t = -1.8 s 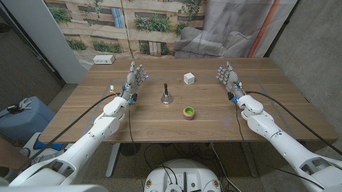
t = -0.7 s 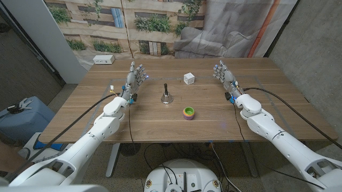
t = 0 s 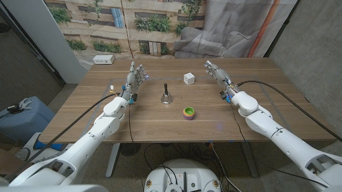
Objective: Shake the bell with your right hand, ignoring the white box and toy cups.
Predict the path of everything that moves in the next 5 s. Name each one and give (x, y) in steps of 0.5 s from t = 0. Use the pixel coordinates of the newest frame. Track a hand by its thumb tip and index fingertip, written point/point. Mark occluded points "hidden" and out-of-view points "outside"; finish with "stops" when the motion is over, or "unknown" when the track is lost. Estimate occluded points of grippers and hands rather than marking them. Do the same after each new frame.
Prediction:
right hand: (208, 61)/(205, 65) (198, 67)/(199, 65) (190, 73)/(193, 66) (184, 79)/(187, 68) (178, 84)/(181, 71) (173, 88)/(176, 74) (169, 91)/(171, 77) (165, 93)/(167, 80) (164, 93)/(166, 82) stops

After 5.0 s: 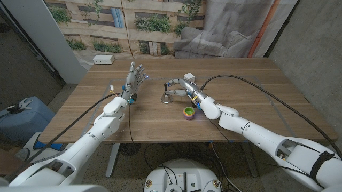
silver hand bell with black handle: (167, 95) (167, 95) (167, 95) (167, 95) (167, 94) (167, 93) (167, 91) (168, 88) (169, 86) (170, 87) (170, 89)
right hand: (165, 92)/(166, 85) (166, 92)/(167, 86) (166, 91)/(166, 87) (165, 91)/(166, 87) (165, 89)/(167, 85) (166, 86)/(167, 83) (166, 84)/(168, 81) (167, 81)/(169, 78) (169, 79)/(171, 76) (170, 80)/(172, 77) (170, 80)/(173, 78)

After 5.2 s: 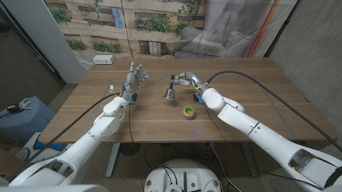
silver hand bell with black handle: (170, 90) (171, 90) (172, 90) (172, 88) (172, 85) (171, 83) (171, 82) (170, 83) (170, 85) (170, 88) (172, 91)

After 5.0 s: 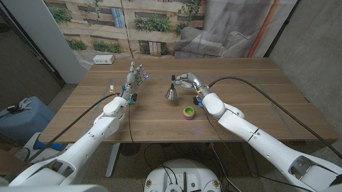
silver hand bell with black handle: (172, 91) (172, 93) (172, 93) (173, 91) (173, 87) (174, 84) (174, 82) (173, 84) (173, 86) (173, 89) (172, 91)
robot's right hand: (173, 83) (173, 85) (173, 86) (173, 83) (173, 80) (173, 78) (173, 76) (172, 76) (173, 79) (173, 81) (173, 83)

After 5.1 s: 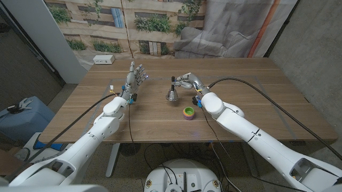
right hand: (172, 83)/(175, 81) (171, 83)/(174, 81) (171, 84)/(174, 81) (170, 84)/(173, 81) (169, 85)/(172, 82) (168, 86)/(170, 83) (167, 87)/(169, 84) (166, 89)/(168, 86) (166, 90)/(168, 87) stops

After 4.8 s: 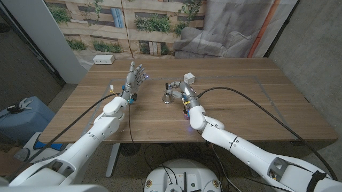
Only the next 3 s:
right hand: (166, 91)/(168, 86) (163, 92)/(167, 83) (160, 90)/(167, 80) (162, 85)/(168, 76) (168, 79)/(173, 72) (175, 71)/(179, 67) (178, 66)/(182, 65)

